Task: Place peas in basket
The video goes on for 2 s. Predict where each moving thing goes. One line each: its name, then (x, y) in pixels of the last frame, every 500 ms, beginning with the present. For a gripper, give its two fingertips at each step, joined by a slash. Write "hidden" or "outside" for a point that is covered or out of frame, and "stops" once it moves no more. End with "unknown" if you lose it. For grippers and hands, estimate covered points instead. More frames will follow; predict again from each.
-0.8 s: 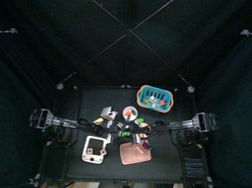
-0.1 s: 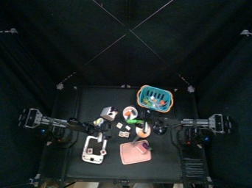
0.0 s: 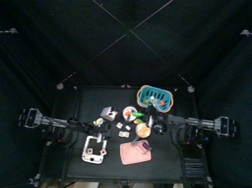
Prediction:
green toy pea pod: (138, 115) (154, 97) (156, 99) hidden hidden
robot's left gripper: (114, 130)/(113, 139) (112, 128)/(111, 137) (108, 124)/(107, 133) stops
robot's right gripper: (136, 119)/(138, 113) (151, 99)/(155, 97) (153, 100)/(157, 99) (155, 99)/(160, 99) (155, 100)/(160, 99)

